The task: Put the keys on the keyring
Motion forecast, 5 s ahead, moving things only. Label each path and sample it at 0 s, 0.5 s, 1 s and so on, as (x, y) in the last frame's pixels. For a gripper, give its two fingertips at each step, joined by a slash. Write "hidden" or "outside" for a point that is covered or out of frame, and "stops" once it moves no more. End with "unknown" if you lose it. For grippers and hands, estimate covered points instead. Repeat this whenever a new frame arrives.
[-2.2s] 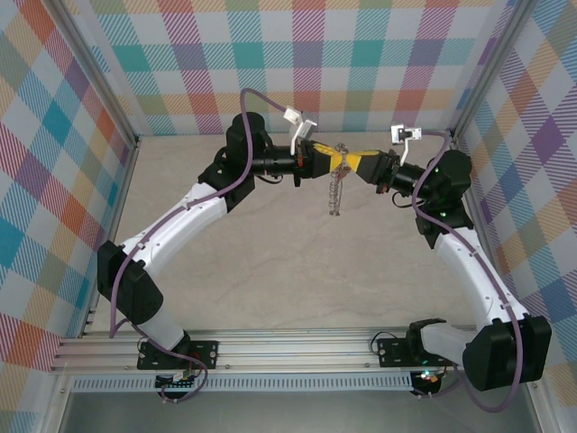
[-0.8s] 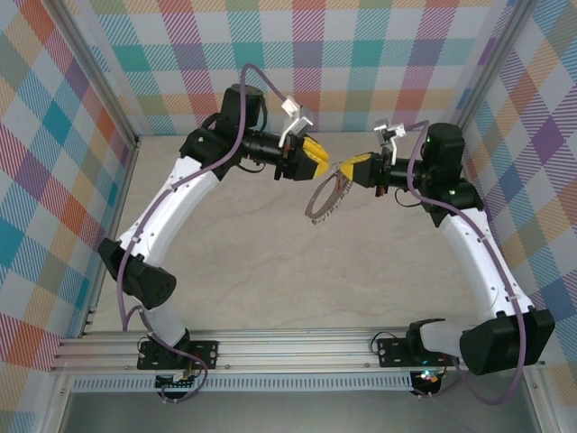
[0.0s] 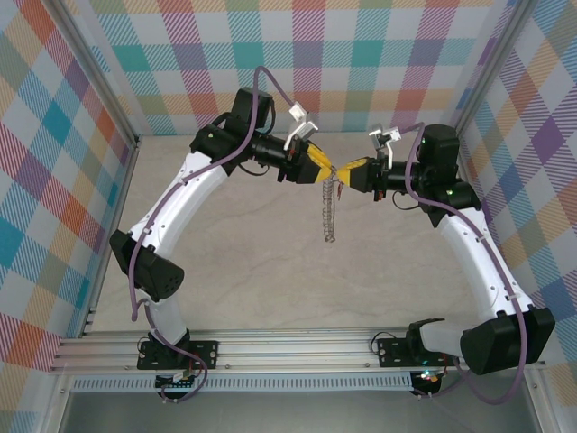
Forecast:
large metal keyring holder: (329, 204) (331, 203) (332, 208) (337, 199) (338, 196) (334, 199) (334, 191) (332, 188) (340, 194) stops
key with red tag: (340, 189) (341, 188) (351, 193) (348, 187) (346, 184) (344, 185) (342, 185) (339, 181) (343, 179) (340, 179) (338, 180)
robot's left gripper: (328, 166)/(329, 173) (334, 181)/(334, 181) (341, 183)/(341, 183) (339, 168)/(339, 168) stops
robot's right gripper: (338, 174)/(338, 174) (337, 174)/(337, 174) (345, 173)/(350, 167) (354, 180)/(361, 173) (344, 182)/(351, 175) (341, 177)/(343, 175) (342, 183)/(342, 183) (331, 182)/(331, 182) (342, 187)/(348, 179) (351, 170)/(357, 164) (346, 163)/(349, 159)

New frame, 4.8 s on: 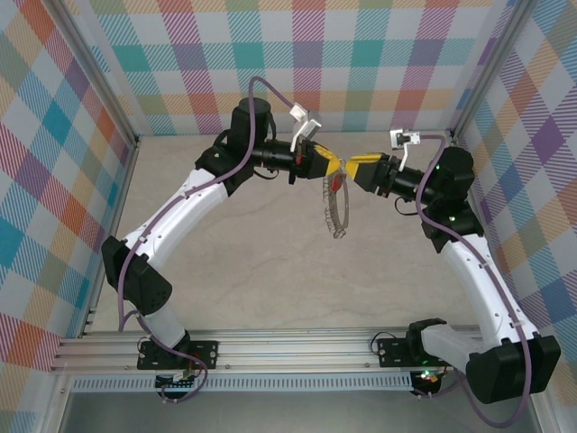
large metal keyring holder: (336, 198) (339, 190) (337, 194) (335, 197) (327, 200) (327, 206) (329, 209) (328, 207) (332, 206) (336, 201) (332, 198)
key with red tag: (337, 181) (339, 178) (340, 180) (342, 186) (335, 191) (333, 195) (333, 195) (333, 194) (335, 194) (339, 190) (334, 191)
robot's left gripper: (340, 165)/(340, 165) (340, 164)/(340, 164) (340, 164)/(340, 164) (325, 161)/(327, 172) (326, 168)/(327, 177) (331, 172)/(331, 180) (334, 176)/(333, 182) (335, 179)/(335, 179) (337, 177)/(337, 177) (338, 173)/(338, 174) (339, 172)/(339, 172)
robot's right gripper: (347, 165)/(351, 160) (344, 163)/(346, 160) (345, 163)/(345, 163) (347, 167)/(347, 167) (343, 174)/(343, 174) (338, 178)/(338, 178) (337, 177)/(337, 177) (337, 177)/(339, 172) (349, 186)/(355, 177) (341, 193)/(345, 186) (333, 190)/(336, 185)

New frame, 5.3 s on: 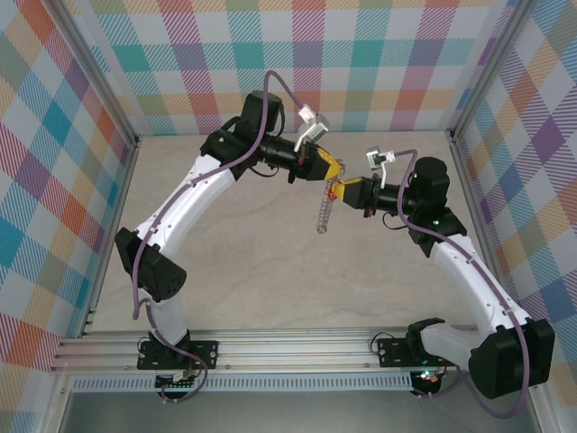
large metal keyring holder: (330, 197) (334, 199) (334, 201) (331, 204) (332, 205) (334, 201) (332, 203) (331, 204) (325, 202) (310, 188) (306, 190)
key with red tag: (332, 192) (337, 193) (340, 190) (342, 182) (340, 184) (339, 188) (340, 182) (340, 179) (330, 177) (318, 170) (315, 196)
robot's left gripper: (339, 171)/(339, 171) (337, 174)/(337, 174) (336, 174)/(336, 174) (336, 175)/(336, 175) (335, 175)/(335, 175) (335, 175)/(335, 175) (335, 175)/(335, 175) (335, 174)/(336, 176) (309, 162)/(316, 170) (283, 154)/(294, 159) (280, 160)/(290, 163)
robot's right gripper: (334, 188)/(334, 188) (341, 192)/(341, 192) (341, 187)/(341, 187) (342, 179)/(342, 178) (341, 183)/(341, 183) (340, 187)/(340, 187) (341, 179)/(342, 178) (341, 177)/(341, 176) (332, 175)/(333, 175) (315, 162)/(315, 162) (317, 210)/(318, 210)

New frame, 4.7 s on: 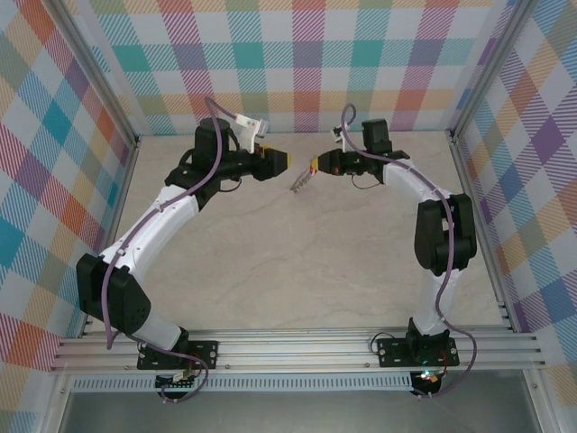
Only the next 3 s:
large metal keyring holder: (304, 179) (307, 197) (308, 207) stops
key with red tag: (314, 167) (315, 215) (314, 239) stops
robot's left gripper: (279, 153)/(289, 156) (280, 161)/(290, 163) (280, 162)/(291, 164) (264, 176)/(286, 177) (185, 185)/(221, 184) (182, 222)/(213, 220) (185, 212)/(215, 211)
robot's right gripper: (313, 165)/(313, 165) (316, 232)/(316, 232) (314, 238)/(319, 241) (329, 221)/(350, 225) (389, 197)/(421, 206) (399, 215)/(430, 223) (383, 205)/(412, 206)

